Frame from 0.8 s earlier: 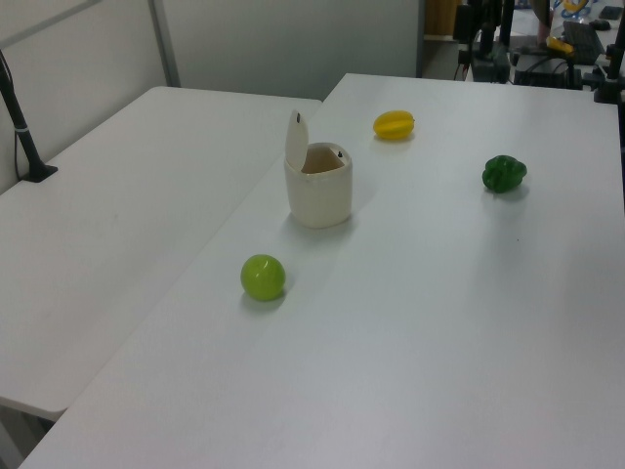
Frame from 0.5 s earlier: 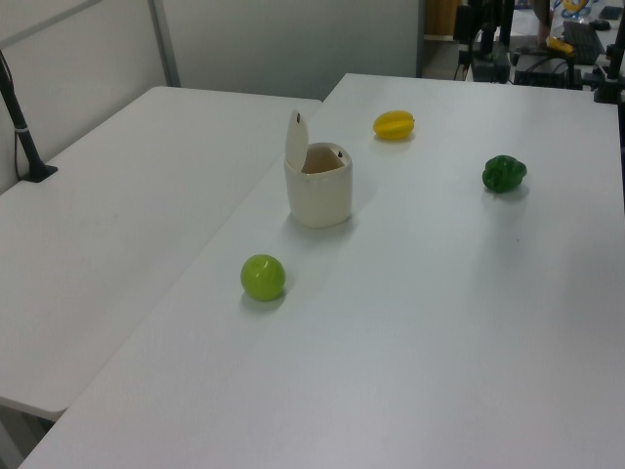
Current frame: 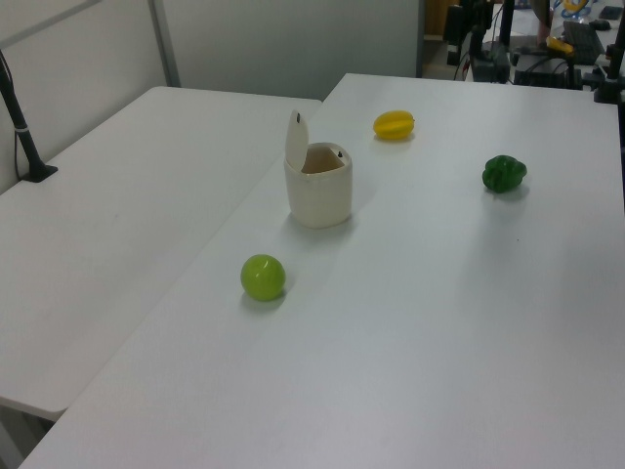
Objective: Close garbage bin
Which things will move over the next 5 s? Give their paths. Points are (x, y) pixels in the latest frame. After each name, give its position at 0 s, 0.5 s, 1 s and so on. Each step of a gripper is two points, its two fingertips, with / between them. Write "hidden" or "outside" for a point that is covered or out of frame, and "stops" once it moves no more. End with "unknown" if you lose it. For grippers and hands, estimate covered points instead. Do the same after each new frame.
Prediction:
gripper: (474, 56)/(454, 66) (471, 61)/(455, 69) (442, 84)/(442, 84) (387, 82)/(387, 82) (324, 85)/(324, 85) (304, 91)/(303, 91) (290, 108)/(290, 108) (297, 122)/(297, 122) (327, 135)/(327, 135) (340, 147)/(340, 147) (341, 150)/(341, 150)

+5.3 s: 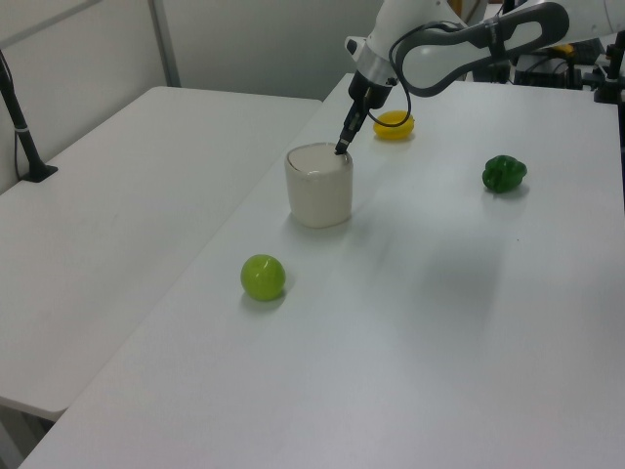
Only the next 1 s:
gripper: (341, 151)/(341, 151) (368, 144)/(367, 145) (445, 91)/(437, 100)

